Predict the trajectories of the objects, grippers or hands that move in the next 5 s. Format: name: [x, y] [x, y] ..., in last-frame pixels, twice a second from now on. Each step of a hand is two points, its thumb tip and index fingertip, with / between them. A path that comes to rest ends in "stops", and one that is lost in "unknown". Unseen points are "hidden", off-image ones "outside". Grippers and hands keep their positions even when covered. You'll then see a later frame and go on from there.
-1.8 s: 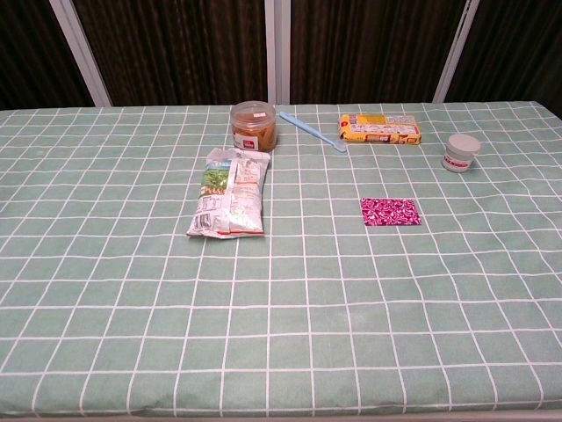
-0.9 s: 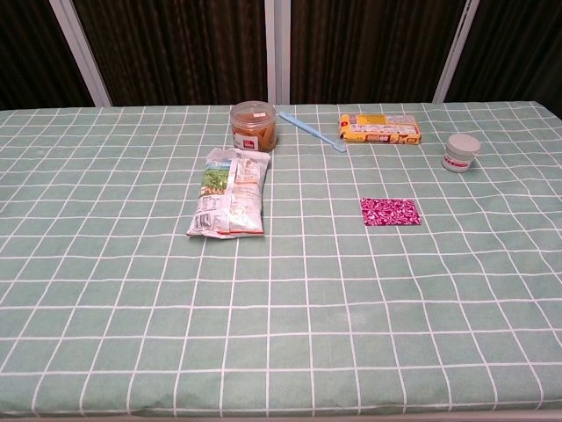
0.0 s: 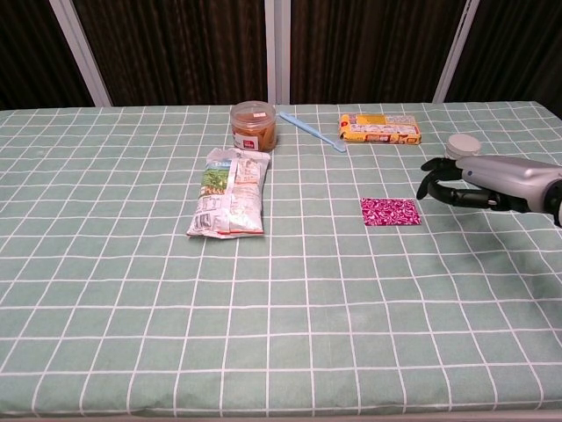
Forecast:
magenta patterned playing card: [391, 212] [391, 212] [385, 214] [381, 235] [381, 235] [381, 237] [381, 239] [380, 241] [378, 249] [378, 253] [378, 253]
magenta patterned playing card: [391, 212] [391, 212] [389, 213] [385, 217] [385, 217] [385, 217] [385, 217] [384, 217] [383, 220] stops
right robot hand: [429, 186]/[418, 198] [405, 194]/[400, 206] [391, 200]/[388, 210] [385, 229]/[378, 243] [392, 207]/[387, 220] [378, 218]/[375, 230] [383, 215]/[379, 227] [384, 214]/[381, 225] [384, 217]/[380, 229] [376, 215]/[373, 227] [359, 209]/[357, 221]

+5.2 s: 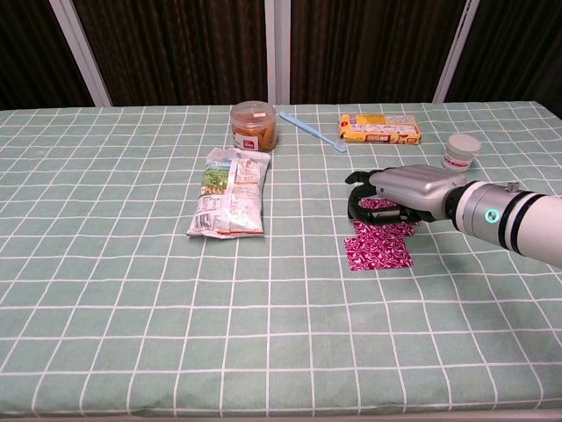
magenta patterned playing card: [383, 222] [400, 233] [432, 252] [463, 257] stops
magenta patterned playing card: [391, 212] [393, 210] [393, 209] [393, 209] [393, 209] [393, 209] [393, 209] [392, 207] [397, 208] [392, 227] [384, 244]
right robot hand: [352, 206]/[350, 218] [371, 214]/[369, 226] [403, 226]/[400, 238] [432, 237]/[426, 240] [419, 207]/[417, 179] [416, 215]/[389, 181] [407, 222]/[379, 190] [403, 219]/[381, 192] [407, 222]/[388, 194] [400, 242]/[389, 215] [390, 259]/[388, 236]

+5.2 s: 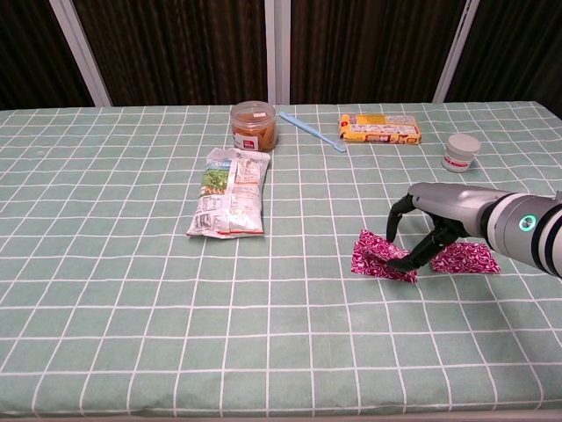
magenta patterned playing card: [463, 257] [463, 257] [463, 257] [463, 257] [463, 257] [462, 257] [461, 258] [463, 254] [427, 240] [392, 248] [382, 254]
magenta patterned playing card: [383, 247] [379, 245] [381, 249] [384, 260] stops
right robot hand: [387, 262]/[390, 242] [382, 258]/[383, 235] [383, 264]/[384, 238] [390, 266]/[388, 238] [423, 259]/[419, 229] [462, 270]/[456, 236] [456, 275]/[452, 242] [458, 269]/[457, 238] [421, 252]/[425, 227] [385, 261]/[390, 235] [376, 268]/[380, 238]

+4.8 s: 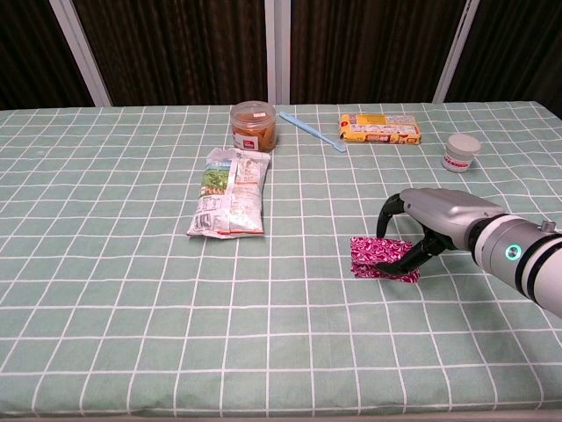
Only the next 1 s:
right robot hand: [375, 266]/[380, 237] [379, 272]/[380, 240] [409, 229]/[407, 188]

